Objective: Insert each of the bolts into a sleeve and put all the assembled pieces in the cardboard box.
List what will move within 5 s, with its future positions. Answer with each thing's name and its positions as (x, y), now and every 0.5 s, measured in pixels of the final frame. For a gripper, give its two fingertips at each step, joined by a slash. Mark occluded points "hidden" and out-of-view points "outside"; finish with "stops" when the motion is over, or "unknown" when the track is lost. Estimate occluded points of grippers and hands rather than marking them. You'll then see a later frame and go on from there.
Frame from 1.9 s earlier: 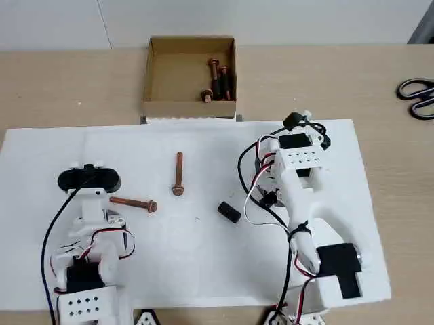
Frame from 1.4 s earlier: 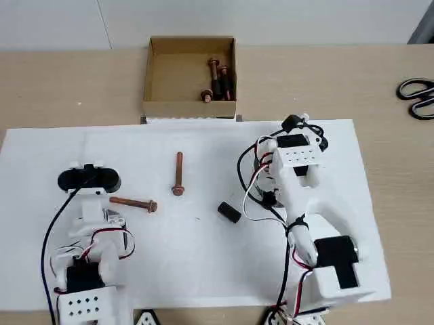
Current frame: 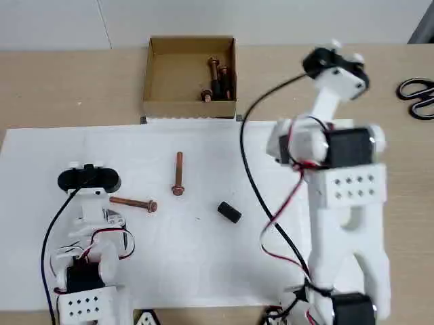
left gripper: (97, 204)/(104, 204) (91, 194)/(99, 194) (75, 178)/(84, 177) (74, 171)/(83, 169) (97, 163)/(105, 163) (104, 178)/(111, 185) (109, 177)/(116, 184) (117, 178)/(122, 190) (129, 185)/(130, 205) (136, 188)/(134, 214) (136, 188)/(135, 214)
right gripper: (290, 152)/(305, 160) (296, 180)/(311, 188) (288, 195)/(304, 202) (287, 196)/(303, 202) (288, 196)/(304, 202) (291, 195)/(308, 202) (293, 195)/(309, 202) (293, 196)/(309, 202) stops

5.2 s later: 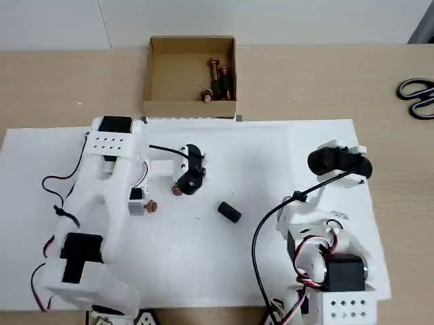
black sleeve: (300, 198) (300, 198) (300, 196) (300, 195) (302, 195) (306, 196) (291, 182) (245, 161) (222, 168) (213, 182) (222, 204)
copper bolt: (134, 203) (134, 199) (134, 198) (134, 200) (137, 183) (144, 139) (147, 93) (159, 94) (170, 132) (175, 154) (181, 185)
left gripper: (136, 188)/(135, 214) (140, 188)/(139, 207) (142, 190)/(141, 205) (143, 194)/(142, 205) (144, 178)/(146, 187) (147, 135)/(153, 142) (144, 87)/(156, 90) (146, 81)/(162, 80) (154, 121)/(170, 117) (157, 144)/(174, 139) (164, 174)/(181, 170)
right gripper: (291, 198)/(308, 203) (291, 198)/(308, 203) (291, 196)/(308, 202) (291, 195)/(308, 200) (293, 195)/(310, 200) (297, 195)/(315, 198) (281, 182)/(301, 181) (236, 163)/(254, 159) (213, 171)/(231, 164) (205, 186)/(222, 178) (214, 207)/(231, 200)

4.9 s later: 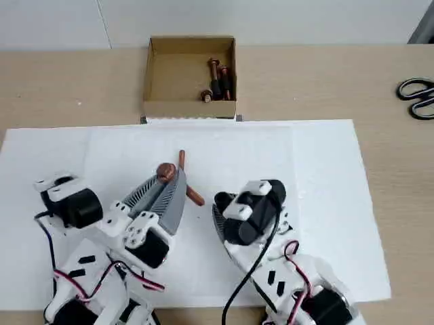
black sleeve: (224, 202) (216, 210) (210, 216) (212, 217) hidden hidden hidden hidden hidden hidden hidden
copper bolt: (180, 184) (185, 187) (191, 191) (201, 203) (207, 212) (210, 217) (223, 210) (238, 199) (245, 180) hidden hidden
left gripper: (163, 173)/(180, 169) (169, 175)/(185, 171) (175, 178)/(191, 175) (186, 192)/(203, 190) (194, 201)/(212, 203) (191, 196)/(215, 209) (158, 187)/(182, 198) (118, 178)/(140, 182) (107, 179)/(127, 181) (111, 183)/(130, 186) (111, 183)/(130, 186)
right gripper: (215, 206)/(233, 199) (208, 213)/(225, 205) (202, 219)/(218, 210) (203, 218)/(219, 208) (203, 219)/(219, 209) (203, 219)/(219, 209) (215, 211)/(231, 202) (228, 200)/(246, 194) (234, 180)/(253, 176) (229, 121)/(246, 116) (207, 64)/(221, 60)

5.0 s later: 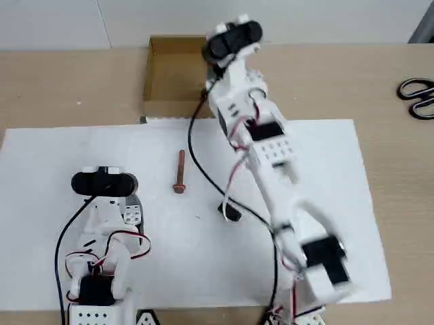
right gripper: (207, 64)/(221, 60) (197, 67)/(210, 64) (193, 67)/(212, 63) (194, 67)/(217, 64) (201, 66)/(227, 69) (213, 121)/(236, 115) (225, 175)/(245, 160) (229, 209)/(248, 189) (224, 214)/(242, 195) (223, 219)/(240, 200) (222, 221)/(238, 202)

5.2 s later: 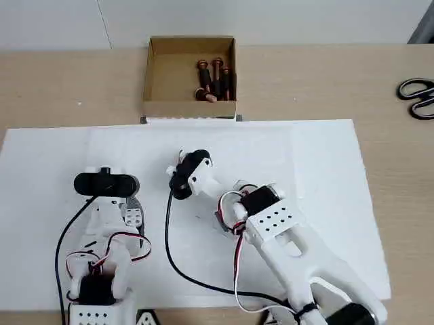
left gripper: (112, 189)/(130, 192) (112, 189)/(130, 192) (112, 189)/(130, 192) (112, 189)/(130, 192) (112, 189)/(130, 192) (112, 189)/(130, 192) (112, 189)/(130, 192) (116, 186)/(135, 189) (121, 180)/(141, 184) (138, 166)/(159, 170) (167, 144)/(190, 148)
right gripper: (222, 221)/(237, 202) (224, 219)/(235, 204) (225, 218)/(234, 204) (225, 216)/(234, 203) (235, 209)/(246, 197) (260, 186)/(275, 176) (267, 160)/(283, 149) (272, 160)/(289, 150) (275, 162)/(291, 152) (274, 164)/(290, 155) (272, 166)/(288, 157)

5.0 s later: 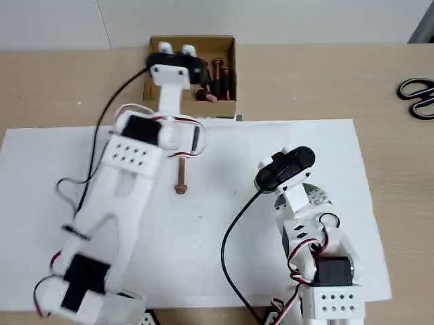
black sleeve: (279, 160) (279, 160) (282, 170) (284, 178) (285, 182) (287, 184) (289, 184) (292, 183) (302, 181) stops
copper bolt: (181, 173) (181, 173) (181, 173) (181, 173) (181, 173) (177, 171) (168, 166) (160, 163) (160, 167) (164, 169) (164, 169)
left gripper: (169, 143)/(192, 147) (170, 153)/(195, 157) (170, 162)/(196, 164) (172, 169)/(193, 171) (174, 176)/(190, 177) (174, 176)/(183, 179) (171, 168)/(173, 175) (168, 160)/(164, 171) (168, 161)/(167, 173) (166, 155)/(167, 174) (146, 164)/(174, 170)
right gripper: (272, 167)/(288, 157) (272, 167)/(288, 157) (275, 176)/(291, 167) (276, 184)/(293, 174) (277, 188)/(294, 178) (278, 190)/(295, 181) (281, 189)/(298, 180) (283, 188)/(301, 179) (292, 186)/(311, 178) stops

